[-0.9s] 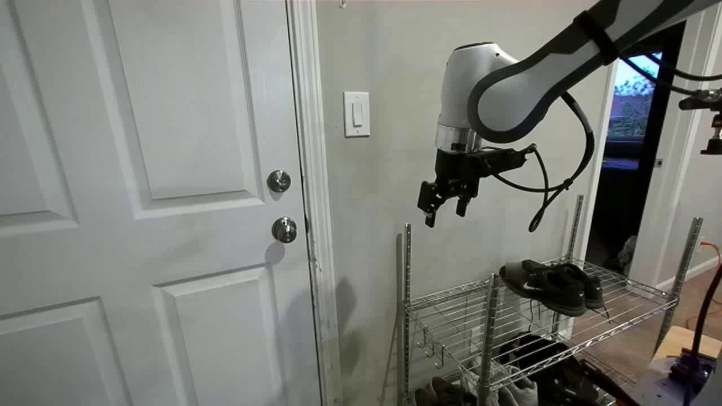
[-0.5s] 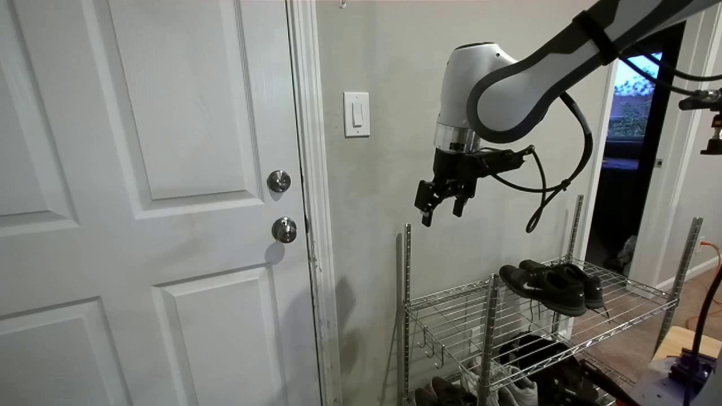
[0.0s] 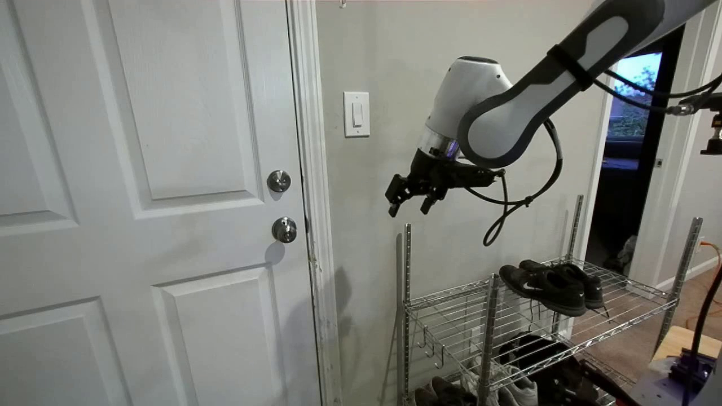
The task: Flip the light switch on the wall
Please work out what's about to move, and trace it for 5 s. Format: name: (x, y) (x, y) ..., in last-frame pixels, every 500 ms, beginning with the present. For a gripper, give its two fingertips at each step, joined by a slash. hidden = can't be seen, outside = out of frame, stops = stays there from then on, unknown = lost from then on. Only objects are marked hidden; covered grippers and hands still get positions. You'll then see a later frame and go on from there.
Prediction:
robot gripper: (391, 215)/(423, 212) (369, 160)/(400, 161) (367, 148)/(394, 150) (367, 139)/(390, 141) (366, 131)/(383, 133) (362, 128)/(367, 129) (358, 126)/(362, 127) stops

